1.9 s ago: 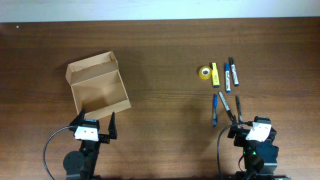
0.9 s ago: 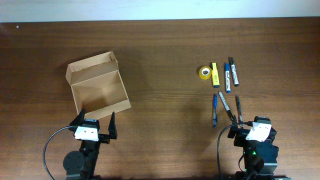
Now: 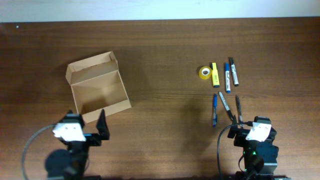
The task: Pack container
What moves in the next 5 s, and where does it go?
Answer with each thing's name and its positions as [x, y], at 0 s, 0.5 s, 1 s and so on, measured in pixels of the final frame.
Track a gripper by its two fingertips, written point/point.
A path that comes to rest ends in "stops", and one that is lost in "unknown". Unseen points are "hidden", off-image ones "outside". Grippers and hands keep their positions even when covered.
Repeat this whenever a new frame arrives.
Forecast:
open cardboard box: [98, 87] [98, 87] [98, 87] [98, 87] [99, 89] [113, 80] [143, 67] [157, 73] [151, 71] stops
robot's left gripper: [74, 111]/[103, 110] [74, 77]/[102, 73] [107, 79]/[126, 70] [117, 87]/[136, 80] [120, 88]/[126, 84] [129, 74]/[129, 74] [174, 72]/[174, 72] [181, 82]/[181, 82] [174, 73]/[175, 73] [160, 70]/[183, 69] [127, 39]/[154, 36]

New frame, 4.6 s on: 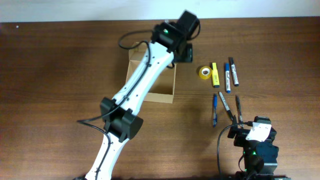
yellow tape roll: [205, 73] [205, 73] [205, 73] [205, 73] [205, 73] [205, 73] [205, 73] [205, 73] [204, 74] [205, 76] [204, 61]
robot's left gripper: [159, 62]/[183, 61] [115, 36]/[143, 32] [25, 37]/[54, 23] outside/[23, 30] stops
robot's right gripper: [235, 117]/[262, 120] [235, 117]/[262, 120] [232, 116]/[258, 117] [230, 98]/[257, 96] [196, 53]/[217, 50] [185, 65]/[205, 60] [189, 71]/[206, 67] [191, 76]/[206, 73] [194, 76]/[204, 74] [201, 77]/[201, 77] [201, 64]/[201, 64]

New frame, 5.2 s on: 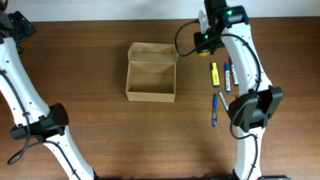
yellow tape roll: [204, 50] hidden hidden hidden [158, 87] stops
yellow highlighter: [215, 75] hidden [215, 75] [215, 75] [215, 75] [215, 75] [215, 75] [215, 75] [210, 68] [185, 39] [150, 70]
robot's right gripper: [200, 50]/[200, 50] [162, 59]/[163, 59] [150, 78]/[150, 78] [152, 93]/[157, 86] [149, 55]/[159, 47] [210, 47]/[221, 46] [214, 72]/[224, 73] [211, 79]/[220, 80] [213, 78]/[214, 79] [178, 42]/[179, 41] [149, 74]/[149, 73]

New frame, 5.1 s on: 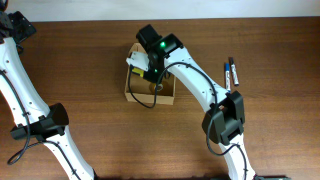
yellow highlighter: [145, 75] [147, 85] [145, 91] stops
white marker with blue cap: [227, 78] [227, 78] [227, 78] [227, 78] [227, 78] [227, 78] [220, 69] [198, 42] [161, 59] [151, 71] [153, 74]
robot's right gripper: [150, 77]/[150, 76] [154, 89]/[155, 88] [146, 72]/[150, 65] [205, 33]/[216, 31] [227, 65]/[236, 66] [222, 79]/[231, 80] [226, 82]/[226, 82] [209, 53]/[209, 53] [155, 62]/[155, 62] [156, 84]/[156, 84] [157, 85]/[160, 76]

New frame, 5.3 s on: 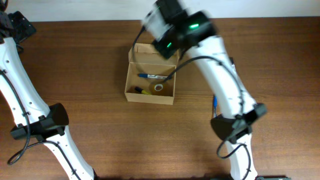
white marker with black cap: [234, 71] [234, 71] [234, 71] [232, 73] [211, 76] [184, 79] [158, 81] [152, 81] stops
robot's right gripper: [156, 51]/[164, 43] [228, 37]/[239, 36] [227, 76]/[237, 75] [231, 78]/[232, 78] [215, 50]/[215, 50] [155, 64]/[155, 64] [160, 82]/[160, 82] [159, 89]/[162, 80] [177, 43]/[186, 34] [222, 79]/[232, 77] [214, 106]/[222, 106]

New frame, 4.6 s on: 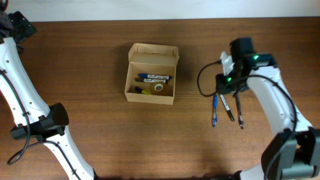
blue ballpoint pen: [214, 110] [214, 110] [207, 89] [199, 68] [184, 72] [167, 82] [150, 92] stops
robot's right gripper: [218, 88]/[228, 87] [214, 108]/[222, 108] [217, 111]/[218, 111] [208, 87]/[208, 87] [164, 55]/[164, 55] [156, 76]/[156, 75] [151, 96]/[153, 85] [148, 76]/[154, 65] [193, 48]/[205, 38] [223, 96]/[236, 93] [218, 107]/[228, 105]

